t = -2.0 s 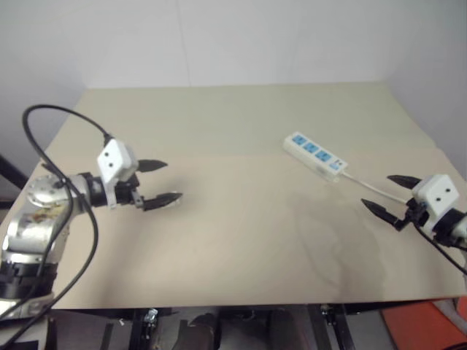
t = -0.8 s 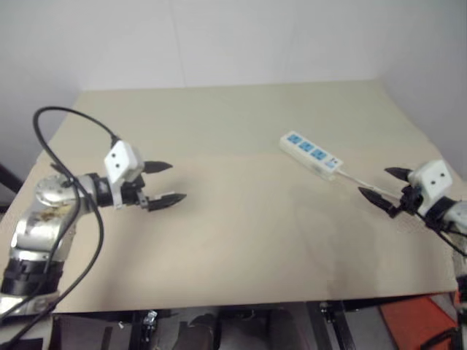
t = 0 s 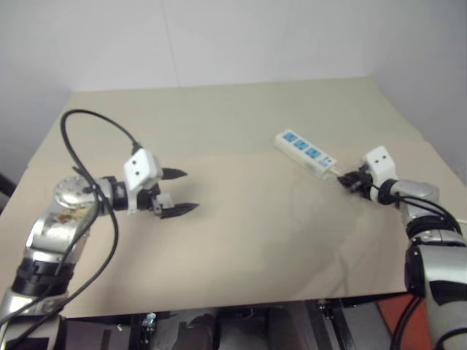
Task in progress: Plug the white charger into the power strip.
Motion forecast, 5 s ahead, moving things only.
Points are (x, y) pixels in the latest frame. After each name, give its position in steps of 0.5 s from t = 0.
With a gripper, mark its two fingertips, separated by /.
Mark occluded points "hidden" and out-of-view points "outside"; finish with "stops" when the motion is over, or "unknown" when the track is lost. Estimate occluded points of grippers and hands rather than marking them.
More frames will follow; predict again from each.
white power strip with blue sockets: (306, 153) (301, 160) (290, 187) (292, 188) (292, 188) (276, 201) (260, 213) (235, 221) (228, 227) (221, 232) (218, 233)
white charger: (163, 201) (163, 201) (165, 201) (168, 201) (168, 201) (163, 202) (157, 203) (153, 204) (151, 204) stops
left gripper: (188, 174)/(200, 205) (190, 177)/(201, 208) (194, 176)/(204, 207) (195, 179)/(204, 209) (194, 182)/(204, 212) (194, 176)/(202, 207) (194, 170)/(201, 202) (190, 169)/(195, 200) (177, 174)/(182, 202) (164, 179)/(169, 204) (158, 187)/(162, 210)
right gripper: (341, 176)/(336, 178) (330, 189)/(327, 191) (328, 214)/(324, 219) (332, 202)/(311, 218) (314, 190)/(292, 204) (298, 197)/(283, 217) (283, 204)/(273, 229) (258, 207)/(255, 237) (250, 213)/(247, 242) (242, 218)/(239, 247) (239, 220)/(236, 249)

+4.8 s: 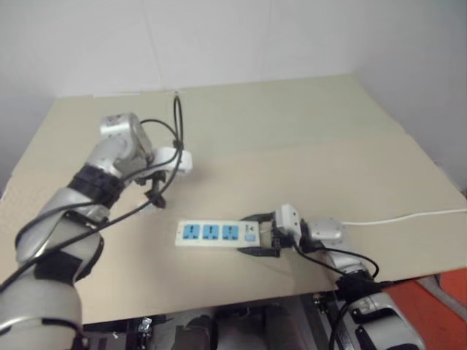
white charger: (149, 205) (147, 204) (147, 204) (147, 203) (195, 191) (222, 196) (229, 209) (231, 220) (232, 228) stops
left gripper: (160, 184)/(164, 207) (155, 192)/(159, 214) (153, 195)/(159, 211) (153, 198)/(158, 209) (206, 182)/(207, 192) (233, 182)/(233, 193) (240, 195)/(239, 208) (242, 206)/(241, 219) (243, 216)/(242, 227) stops

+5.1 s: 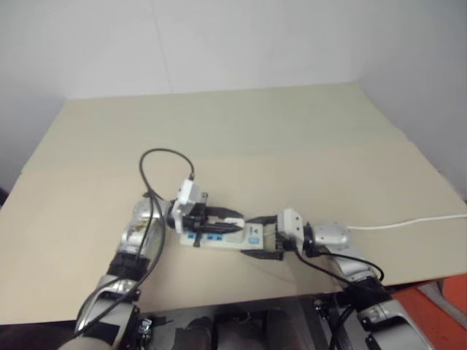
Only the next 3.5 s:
left gripper: (244, 217)/(244, 228) (242, 219)/(242, 233) (243, 223)/(243, 236) (238, 225)/(238, 246) (234, 222)/(232, 253) (217, 215)/(216, 250) (196, 212)/(196, 250) (178, 209)/(178, 247)
right gripper: (244, 222)/(239, 251) (243, 222)/(239, 252) (244, 224)/(240, 253) (245, 226)/(240, 254) (245, 226)/(241, 257) (263, 226)/(259, 261) (292, 227)/(289, 261) (315, 227)/(313, 260)

